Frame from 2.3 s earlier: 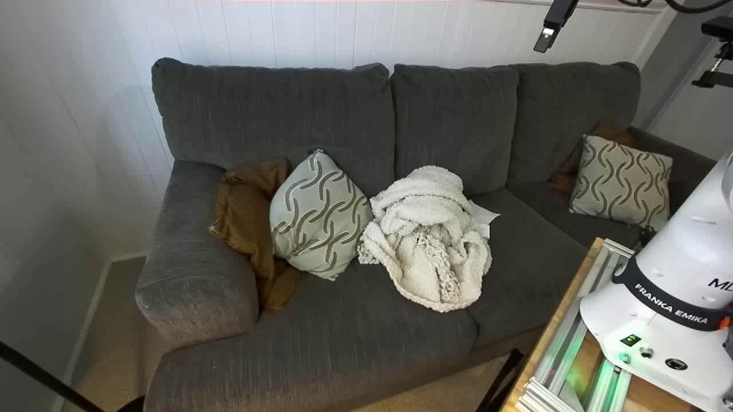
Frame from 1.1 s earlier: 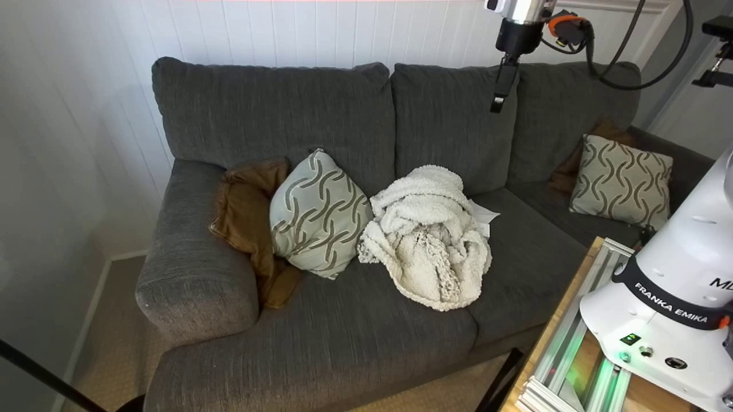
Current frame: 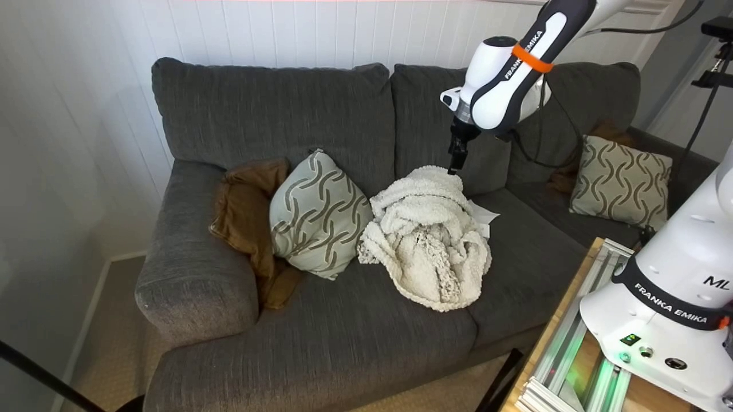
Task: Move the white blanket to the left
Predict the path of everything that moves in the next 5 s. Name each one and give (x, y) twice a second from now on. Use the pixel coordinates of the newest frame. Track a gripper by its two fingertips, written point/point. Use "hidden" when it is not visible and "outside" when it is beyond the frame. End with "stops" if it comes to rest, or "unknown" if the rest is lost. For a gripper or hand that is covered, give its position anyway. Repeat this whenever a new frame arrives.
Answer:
white fluffy blanket: (427, 238) (427, 238) (427, 238) (427, 239) (427, 239) (422, 233) (417, 228) (413, 225) (412, 226) (395, 218) (364, 203)
gripper: (451, 153)/(451, 173) (448, 155)/(448, 174) (437, 169)/(437, 189) (427, 177)/(427, 197) (421, 186)/(421, 195) (418, 190)/(418, 191) (392, 139)/(392, 140) (356, 109)/(356, 111) (360, 114)/(360, 115) (332, 113)/(332, 114) (277, 71)/(276, 73)

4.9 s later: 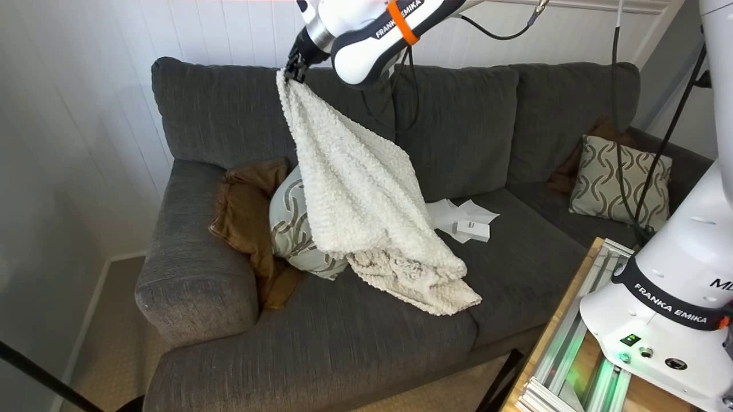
white fluffy blanket: (365, 203) (356, 205) (345, 207) (333, 208) (320, 209) (311, 213) (309, 222) (309, 231) (312, 238) (314, 245) (314, 245)
gripper: (284, 78)/(284, 80) (260, 65)/(260, 67) (259, 67)/(259, 68) (222, 62)/(222, 64) (191, 36)/(192, 38) (169, 29)/(171, 47) (173, 42)/(173, 76) (193, 76)/(189, 102) (213, 97)/(210, 112) (229, 92)/(226, 102) (258, 70)/(245, 75)

